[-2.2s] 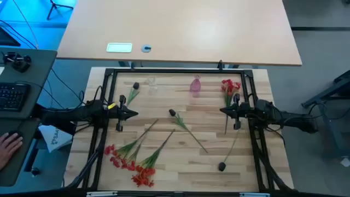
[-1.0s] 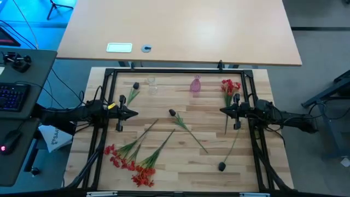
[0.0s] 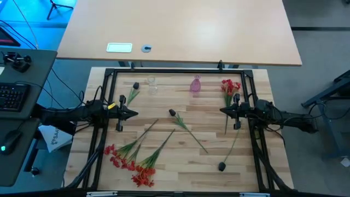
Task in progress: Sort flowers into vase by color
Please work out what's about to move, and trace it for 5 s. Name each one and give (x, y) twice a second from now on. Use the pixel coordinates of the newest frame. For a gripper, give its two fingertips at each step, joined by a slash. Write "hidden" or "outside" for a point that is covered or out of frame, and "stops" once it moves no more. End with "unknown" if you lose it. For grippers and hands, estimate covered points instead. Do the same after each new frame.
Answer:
crimson flower bunch: (229, 96) (229, 96) (229, 96) (229, 96) (229, 96) (229, 96) (229, 96) (229, 96) (228, 96) (228, 96) (223, 86)
robot's right gripper: (220, 110)/(220, 110) (220, 110)/(220, 110) (220, 110)/(220, 110) (220, 110)/(220, 110) (244, 91)/(244, 91) (234, 73)/(234, 73) (227, 92)/(230, 92) (228, 106)/(234, 105) (226, 104)/(232, 104) (224, 106)/(230, 106) (220, 102)/(220, 101)

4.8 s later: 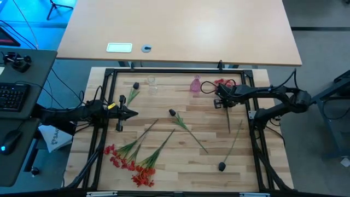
crimson flower bunch: (226, 96) (218, 65) (209, 46) (205, 43) (202, 50) (200, 58) (199, 61) stops
robot's left gripper: (138, 114)/(138, 114) (138, 114)/(138, 114) (138, 114)/(138, 114) (138, 114)/(138, 114) (138, 114)/(138, 114) (138, 114)/(138, 114) (138, 114)/(138, 114) (138, 114)/(138, 114) (138, 112)/(138, 112) (128, 100)/(128, 100) (135, 97)/(135, 100)
robot's right gripper: (225, 105)/(225, 104) (211, 78)/(211, 78) (200, 56)/(200, 56) (200, 55)/(200, 55) (200, 57)/(200, 56) (198, 60)/(202, 57) (202, 71)/(207, 66) (216, 74)/(220, 69) (209, 99)/(209, 94) (209, 109)/(209, 109) (209, 103)/(209, 103)

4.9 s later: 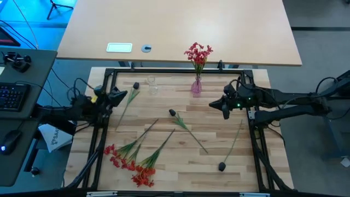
spreading crimson flower bunch: (127, 150) (127, 150) (127, 150) (127, 150) (127, 150) (129, 148) (144, 135) (163, 121) (165, 125) (165, 126) (166, 127)
robot's left gripper: (129, 93)/(129, 93) (145, 112)/(144, 119) (142, 131)/(139, 138) (142, 131)/(146, 136) (140, 131)/(145, 136) (142, 133)/(143, 134) (161, 117)/(161, 117) (168, 98)/(168, 98) (175, 98)/(175, 98) stops
robot's right gripper: (209, 105)/(209, 105) (209, 103)/(209, 103) (212, 104)/(212, 104) (215, 107)/(215, 107) (214, 107)/(214, 107) (214, 106)/(214, 106) (209, 101)/(209, 101) (202, 90)/(202, 90) (189, 85)/(190, 82) (180, 92)/(180, 85) (174, 94)/(174, 89)

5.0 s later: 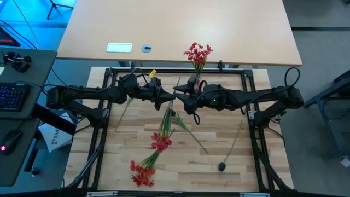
spreading crimson flower bunch: (166, 127) (166, 126) (165, 127) (162, 125) (162, 125) (166, 114) (200, 92) (223, 75) (218, 66) (208, 61) (205, 59)
robot's left gripper: (176, 97)/(176, 97) (176, 97)/(176, 97) (176, 97)/(176, 97) (175, 98)/(175, 97) (173, 99)/(171, 96) (159, 80)/(159, 79) (156, 78)/(159, 81) (170, 87)/(172, 90) (171, 79)/(174, 83) stops
robot's right gripper: (174, 94)/(174, 89) (173, 94)/(173, 91) (173, 92)/(173, 91) (173, 91)/(173, 91) (173, 90)/(173, 90) (183, 86)/(183, 86) (213, 89)/(213, 89) (210, 92)/(210, 92) (204, 75)/(204, 75) (200, 71)/(200, 71) (202, 69)/(202, 69)

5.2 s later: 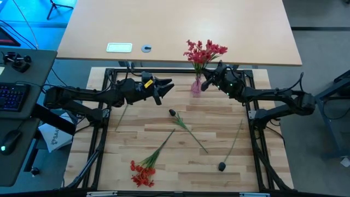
spreading crimson flower bunch: (206, 59) (207, 64) (208, 72) (210, 75) (213, 72) (213, 69) (211, 68) (207, 69) (207, 72) (209, 75) (212, 77)
robot's right gripper: (201, 69)/(201, 69) (201, 71)/(201, 70) (199, 75)/(203, 71) (200, 82)/(206, 78) (204, 75)/(208, 71) (207, 71)/(207, 71) (204, 74)/(204, 74) (201, 76)/(201, 76) (200, 76)/(201, 76) (201, 80)/(207, 75) (210, 85)/(215, 80)

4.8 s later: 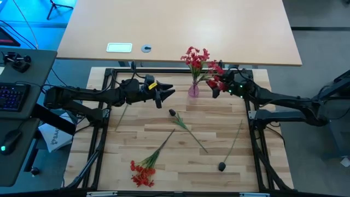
robot's left gripper: (173, 86)/(175, 90) (173, 87)/(175, 91) (174, 104)/(174, 107) (159, 143)/(161, 144) (161, 160)/(165, 161) (155, 146)/(159, 149) (156, 151)/(160, 154) (155, 151)/(159, 154) (156, 147)/(160, 150) (157, 145)/(160, 148) (156, 149)/(160, 152)
robot's right gripper: (206, 82)/(212, 76) (216, 90)/(221, 84) (217, 108)/(219, 104) (220, 123)/(221, 118) (221, 124)/(221, 117) (221, 124)/(221, 117) (220, 122)/(221, 115) (220, 121)/(221, 115) stops

